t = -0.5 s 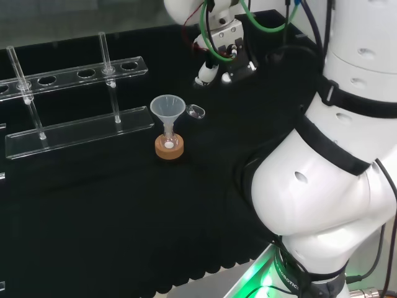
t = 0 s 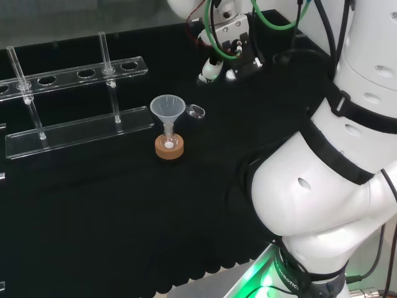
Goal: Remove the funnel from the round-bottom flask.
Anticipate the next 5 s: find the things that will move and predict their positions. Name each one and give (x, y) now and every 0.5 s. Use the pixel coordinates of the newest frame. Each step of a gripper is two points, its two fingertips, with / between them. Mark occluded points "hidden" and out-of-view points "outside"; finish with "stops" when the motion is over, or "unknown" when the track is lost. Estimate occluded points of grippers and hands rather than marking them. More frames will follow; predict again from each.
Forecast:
robot gripper: (201, 83)/(230, 78) (193, 83)/(228, 77) (185, 84)/(225, 77) (171, 98)/(210, 86) (159, 110)/(196, 93) (155, 116)/(191, 99) (156, 120)/(193, 103) (157, 124)/(193, 109) (158, 128)/(193, 115) (161, 130)/(190, 117) (163, 128)/(190, 117)

